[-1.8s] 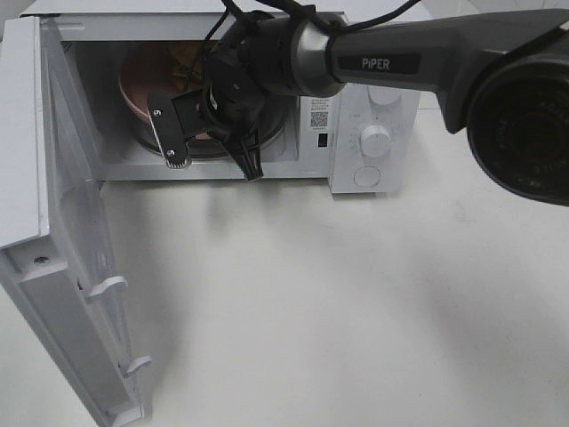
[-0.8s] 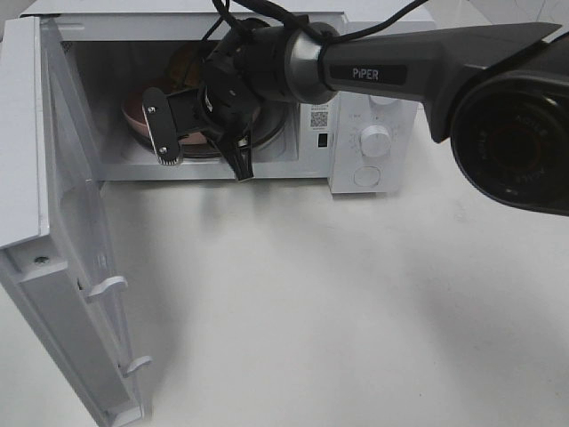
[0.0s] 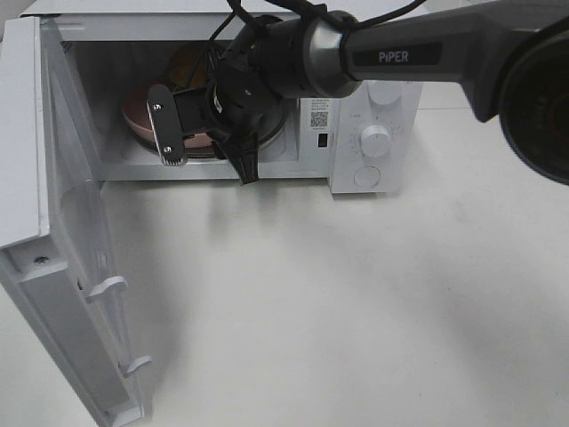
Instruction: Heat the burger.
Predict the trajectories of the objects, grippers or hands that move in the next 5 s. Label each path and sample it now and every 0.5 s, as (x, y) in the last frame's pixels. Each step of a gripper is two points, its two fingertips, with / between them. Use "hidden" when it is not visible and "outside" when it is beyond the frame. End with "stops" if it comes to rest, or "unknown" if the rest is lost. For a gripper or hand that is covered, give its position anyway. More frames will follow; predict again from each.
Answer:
right gripper: (213, 94)/(219, 144) (225, 78)/(233, 171) (255, 61)/(245, 164) (321, 78)/(295, 170) (396, 84)/(355, 176) (503, 61)/(440, 173) outside outside outside outside outside

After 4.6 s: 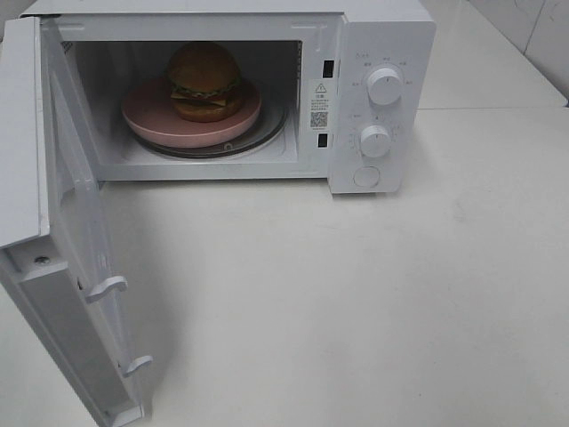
white microwave door: (60, 218) (60, 218) (60, 218) (60, 218) (60, 218) (60, 218) (60, 218) (60, 218) (60, 218) (107, 193) (165, 162)

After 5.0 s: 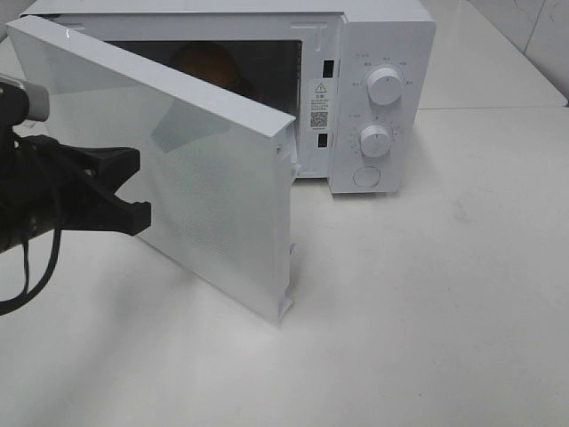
white microwave door: (165, 162) (183, 128) (187, 114) (188, 112) stops
left gripper: (132, 154)/(138, 162) (204, 124)/(212, 130) (261, 97)/(270, 102) (246, 74)/(298, 79) (213, 52)/(320, 57) (224, 52)/(328, 61) (222, 39)/(327, 49) (264, 42)/(361, 65) (292, 142)/(367, 157) (208, 221)/(276, 186) (83, 179)/(122, 170)

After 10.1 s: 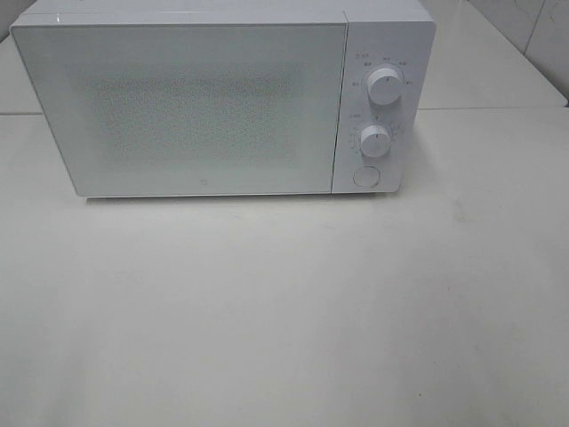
right gripper: outside outside outside (545, 100)/(567, 101) (493, 154)/(558, 150) (426, 189)/(507, 187) (402, 156)/(477, 157) (377, 134)/(445, 136) (357, 133)/(418, 135) (347, 130)/(405, 132) (344, 131)/(401, 133)

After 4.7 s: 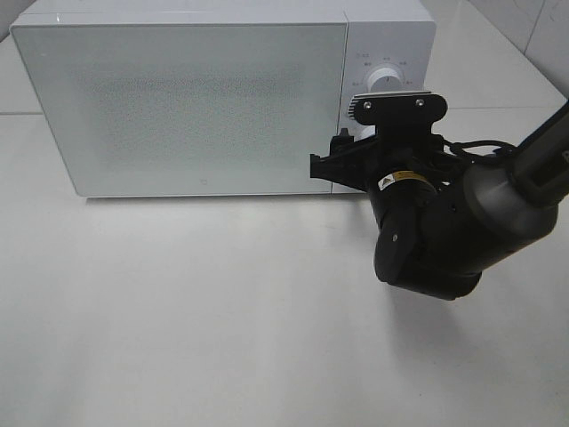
right gripper: (344, 130)/(402, 133) (343, 131)/(400, 134) (342, 133)/(398, 135) (359, 137)/(390, 141) (359, 136)/(390, 143) (366, 130)/(383, 150) (373, 125)/(376, 156) (380, 125)/(369, 155) (380, 125)/(369, 155) (380, 123)/(366, 159) (383, 121)/(365, 166)

